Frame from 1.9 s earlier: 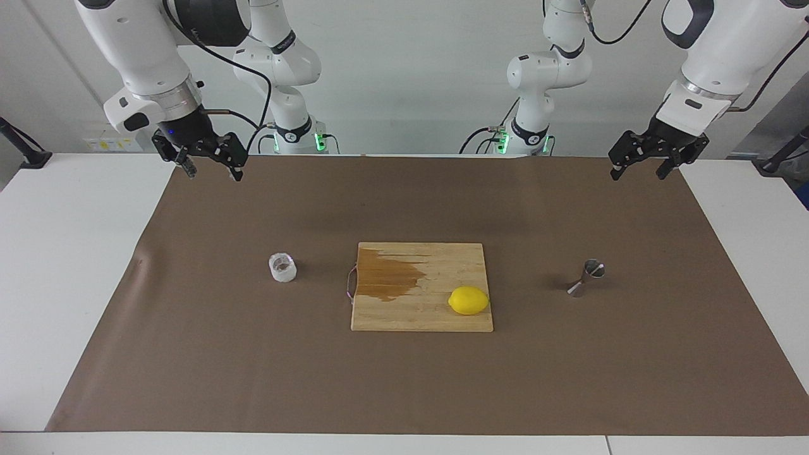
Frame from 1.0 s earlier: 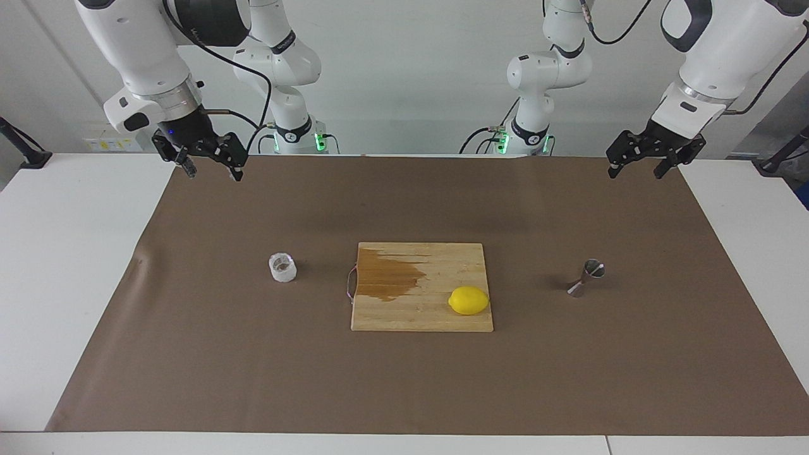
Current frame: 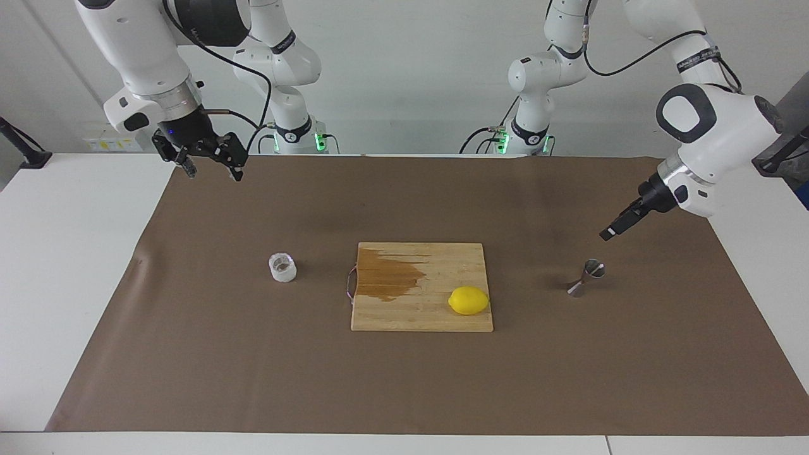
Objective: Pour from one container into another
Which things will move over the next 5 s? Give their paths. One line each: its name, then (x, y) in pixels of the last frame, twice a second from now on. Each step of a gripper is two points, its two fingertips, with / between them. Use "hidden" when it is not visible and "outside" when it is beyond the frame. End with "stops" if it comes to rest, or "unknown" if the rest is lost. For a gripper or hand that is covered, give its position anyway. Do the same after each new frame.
metal jigger: (587, 277) (587, 277) (587, 277) (587, 277) (587, 277) (587, 277) (587, 277) (585, 275) (584, 274) (583, 275) (559, 271)
robot's left gripper: (605, 237)/(619, 224) (616, 253)/(603, 229) (625, 264)/(597, 238) (613, 277)/(584, 251) (610, 280)/(580, 254) (611, 281)/(580, 255) (606, 281)/(578, 258) (599, 280)/(580, 264) (597, 279)/(581, 266) (598, 279)/(582, 266) (582, 277)/(567, 263)

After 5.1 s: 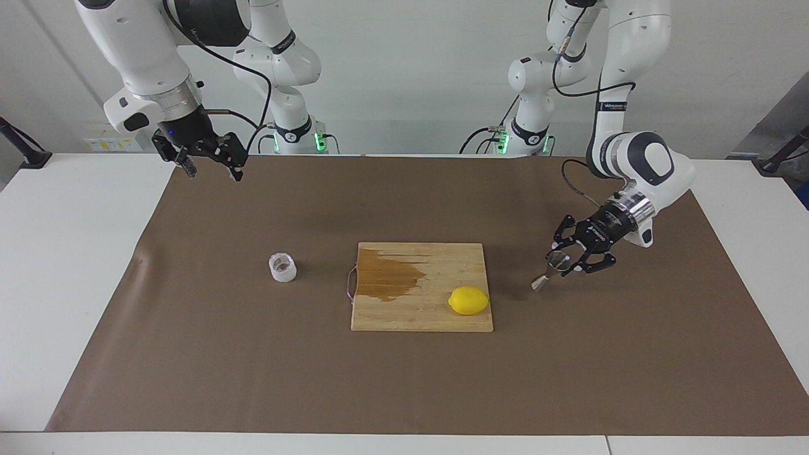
metal jigger: (551, 269) (498, 267) (437, 257) (407, 257) (390, 259) (386, 263) stops
robot's left gripper: (564, 275)/(550, 260) (511, 274)/(496, 258) (443, 261)/(427, 246) (414, 263)/(400, 248) (393, 266)/(381, 251) (392, 270)/(380, 256) (393, 276)/(383, 263) (394, 276)/(384, 264) (395, 277)/(385, 264) (400, 280)/(384, 260) (406, 275)/(381, 248)

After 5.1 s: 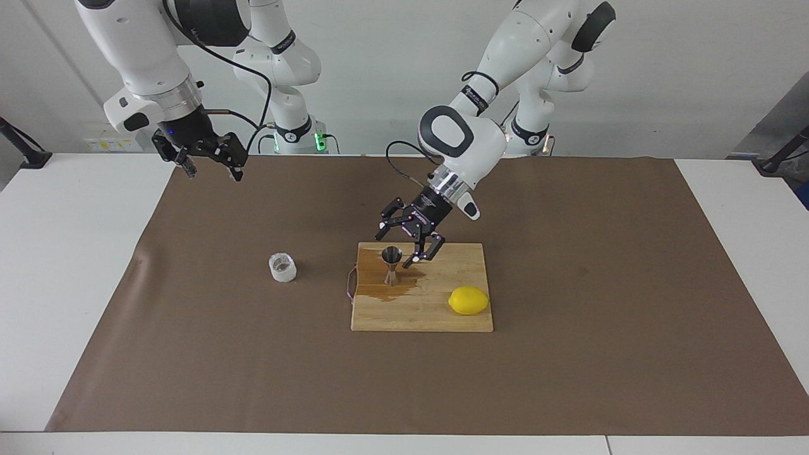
small clear glass cup: (282, 267) (282, 267) (282, 267) (282, 267) (282, 267) (282, 267) (282, 267) (282, 267) (282, 267) (297, 267) (332, 251)
robot's left gripper: (404, 269)/(378, 242) (411, 264)/(384, 239) (434, 280)/(410, 252) (447, 281)/(431, 254) (474, 273)/(476, 249) (512, 268)/(525, 247) (553, 257)/(584, 245) (578, 240)/(619, 235) (597, 209)/(640, 205) (603, 180)/(647, 180) (598, 178)/(641, 180)
robot's right gripper: (195, 174)/(238, 177) (195, 173)/(238, 177) (181, 169)/(224, 170) (182, 210)/(224, 190) (227, 255)/(249, 222) (268, 273)/(278, 240) (284, 285)/(290, 253) (286, 286)/(291, 255) (286, 284)/(290, 262) (300, 282)/(304, 265) (334, 267)/(339, 248)

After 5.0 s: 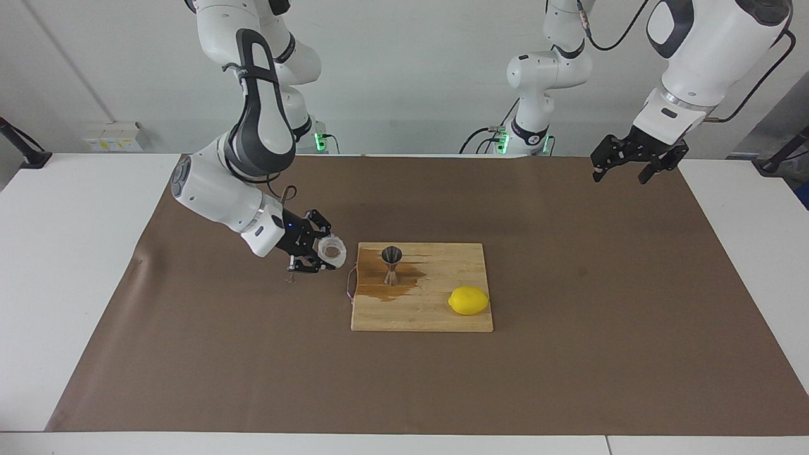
small clear glass cup: (331, 252) (356, 246) (374, 247) (373, 249) (373, 249) (377, 247) stops
robot's right gripper: (333, 267)/(338, 248) (351, 262)/(358, 243) (371, 262)/(378, 244) (363, 265)/(369, 248) (367, 264)/(372, 247) stops

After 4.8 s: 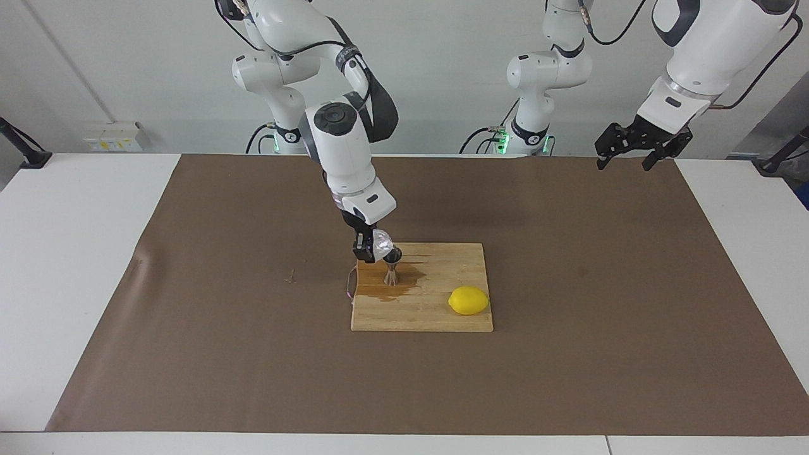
small clear glass cup: (382, 244) (381, 244) (380, 244) (377, 243) (374, 242) (363, 244) (346, 249) (323, 258) (300, 267) (286, 273) (286, 273)
robot's right gripper: (371, 261)/(373, 245) (370, 261)/(373, 245) (369, 261)/(372, 245) (364, 263)/(367, 247) (365, 260)/(368, 243) (354, 263)/(358, 245) (316, 275)/(321, 257) (288, 284)/(293, 268) (288, 288)/(294, 267) (279, 272)/(290, 241) (249, 259)/(273, 230)

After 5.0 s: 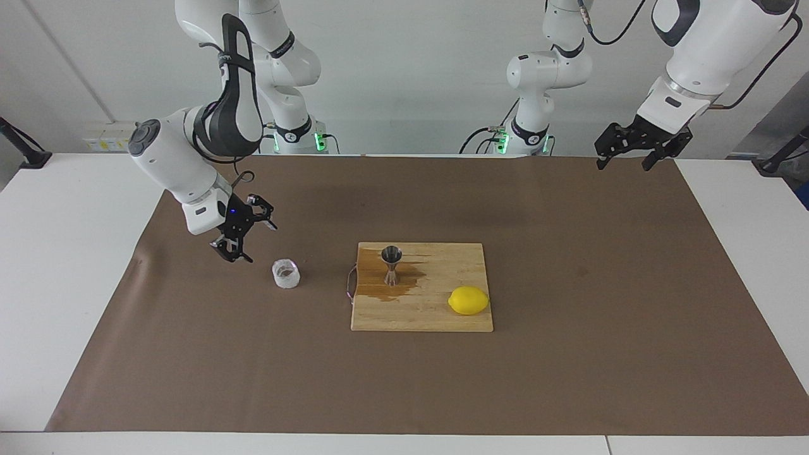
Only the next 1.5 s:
robot's right gripper: (250, 260)/(273, 230) (218, 225)/(256, 209) (193, 186)/(236, 188) (183, 176)/(227, 179)

